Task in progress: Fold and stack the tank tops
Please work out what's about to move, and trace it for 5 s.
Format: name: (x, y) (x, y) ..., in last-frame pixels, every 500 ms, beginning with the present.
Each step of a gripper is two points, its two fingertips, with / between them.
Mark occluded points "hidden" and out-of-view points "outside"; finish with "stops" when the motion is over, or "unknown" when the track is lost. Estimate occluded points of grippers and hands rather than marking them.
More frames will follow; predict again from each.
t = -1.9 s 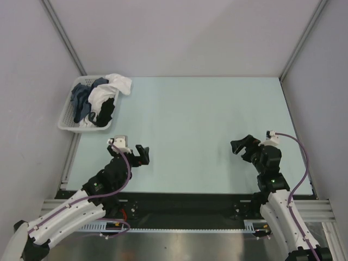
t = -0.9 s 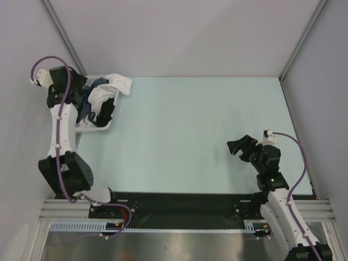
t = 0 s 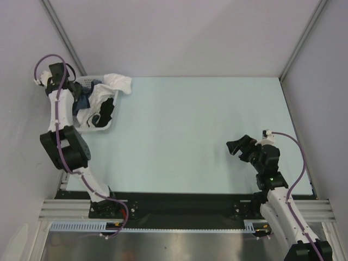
navy blue printed tank top: (84, 97) (97, 97) (153, 94) (192, 115) (169, 128) (169, 128) (165, 129) (160, 130) (174, 139) (186, 146) (186, 146)
robot's left gripper: (78, 94)/(78, 94) (92, 51)/(92, 51) (155, 45)/(155, 45) (170, 70)/(170, 70) (131, 113)/(144, 100) (138, 130)/(152, 123) (139, 140)/(155, 137) (131, 139)/(147, 136) (128, 138)/(144, 135) (133, 141)/(149, 139) (148, 149)/(164, 150)
robot's right gripper: (228, 142)/(241, 148) (228, 142)/(240, 148) (228, 142)/(240, 148) (228, 142)/(240, 148) (219, 148)/(230, 151) (214, 125)/(224, 128) (198, 150)/(210, 151) (181, 160)/(181, 160) (215, 96)/(217, 97) (211, 138)/(223, 142) (187, 164)/(200, 160)

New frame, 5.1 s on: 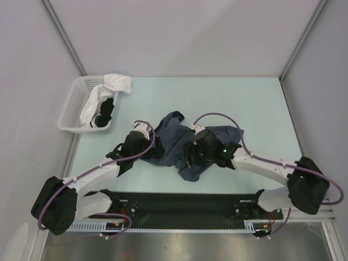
navy blue printed tank top: (186, 146) (186, 146) (190, 148) (190, 149) (189, 150) (189, 150) (187, 150) (176, 137) (166, 130) (166, 136) (169, 139)
robot's left gripper: (148, 149)/(164, 150) (151, 150)/(167, 151) (155, 147)/(171, 149) (161, 132)/(177, 132) (168, 136)/(168, 136) (164, 133)/(164, 133) (160, 132)/(160, 132) (131, 101)/(131, 101) (121, 114)/(121, 114) (136, 113)/(136, 113) (139, 110)/(155, 104)
robot's right gripper: (184, 163)/(196, 159) (180, 161)/(180, 161) (210, 179)/(210, 179) (216, 176)/(232, 179) (225, 146)/(236, 152) (225, 146)/(235, 152) (233, 149)/(233, 149) (238, 115)/(238, 115) (246, 121)/(246, 121) (240, 132)/(240, 132) (239, 127)/(239, 127)

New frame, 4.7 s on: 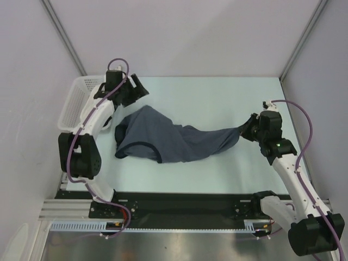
navy blue printed tank top: (167, 139) (170, 139) (171, 139) (171, 139) (171, 139) (173, 138) (177, 137) (176, 130) (186, 147) (195, 158) (196, 131)
robot's left gripper: (135, 100)/(147, 93) (148, 131)/(163, 130) (154, 163)/(166, 163) (157, 163)/(168, 162) (159, 159)/(167, 158) (163, 159)/(163, 159) (146, 124)/(146, 124) (115, 97)/(115, 97) (99, 101)/(99, 101) (152, 105)/(152, 105) (164, 88)/(164, 88)
robot's right gripper: (239, 128)/(239, 128) (239, 128)/(239, 128) (236, 129)/(236, 129) (236, 129)/(236, 129) (236, 129)/(236, 129) (236, 129)/(236, 129) (244, 125)/(244, 125) (264, 105)/(264, 105) (296, 103)/(296, 103) (246, 99)/(246, 99) (242, 86)/(242, 86)

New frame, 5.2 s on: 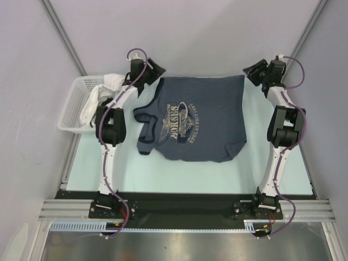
robot's left gripper: (158, 77)/(165, 71) (145, 81)/(157, 71) (138, 124)/(154, 117) (131, 134)/(147, 128) (126, 136)/(142, 129) (125, 138)/(141, 131) (131, 151)/(147, 145) (143, 152)/(151, 149) (128, 141)/(128, 141) (110, 142)/(123, 130) (143, 156)/(155, 153)
robot's right gripper: (244, 70)/(248, 76) (244, 94)/(249, 100) (231, 135)/(242, 139) (226, 145)/(236, 147) (223, 145)/(232, 145) (229, 147)/(229, 147) (256, 146)/(256, 146) (254, 153)/(254, 153) stops

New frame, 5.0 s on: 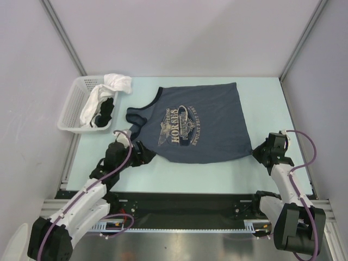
navy blue printed tank top: (192, 124) (192, 124) (192, 124) (192, 124) (192, 124) (192, 124) (189, 126) (187, 130) (187, 130) (187, 128) (187, 124)
robot's left gripper: (143, 156)/(155, 153) (161, 164)/(165, 164) (167, 156)/(172, 155) (166, 154)/(175, 154) (167, 151)/(174, 152) (173, 155)/(173, 155) (163, 160)/(163, 160) (159, 164)/(163, 164) (160, 165)/(160, 165) (161, 157)/(161, 157) (160, 144)/(160, 144)
robot's right gripper: (253, 152)/(253, 152) (253, 152)/(253, 152) (252, 152)/(252, 152) (252, 151)/(252, 151) (252, 151)/(252, 151) (251, 151)/(251, 151) (253, 154)/(253, 154) (249, 157)/(249, 157) (249, 158)/(249, 158) (251, 153)/(251, 153) (251, 141)/(251, 141)

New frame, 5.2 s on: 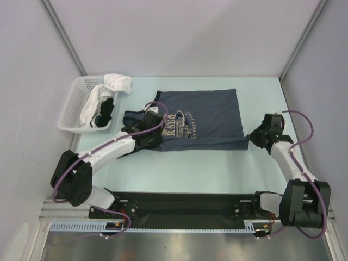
navy blue printed tank top: (187, 123) (186, 122) (186, 121) (185, 120) (185, 120) (186, 120) (187, 120) (188, 121) (188, 121) (195, 123) (200, 125)
robot's left gripper: (160, 140)/(160, 140) (158, 136)/(158, 136) (160, 129)/(160, 129) (151, 125)/(164, 123) (150, 128)/(162, 127) (157, 127)/(167, 126) (161, 129)/(167, 128) (154, 116)/(168, 112) (144, 131)/(158, 129) (131, 142)/(147, 135) (122, 157)/(133, 145)
robot's right gripper: (250, 137)/(250, 137) (246, 128)/(246, 128) (244, 123)/(244, 123) (239, 113)/(250, 123) (240, 129)/(249, 136) (239, 138)/(244, 143) (243, 142)/(243, 142) (244, 146)/(244, 146) (244, 146)/(244, 146) (258, 149)/(258, 149) (258, 149)/(258, 149)

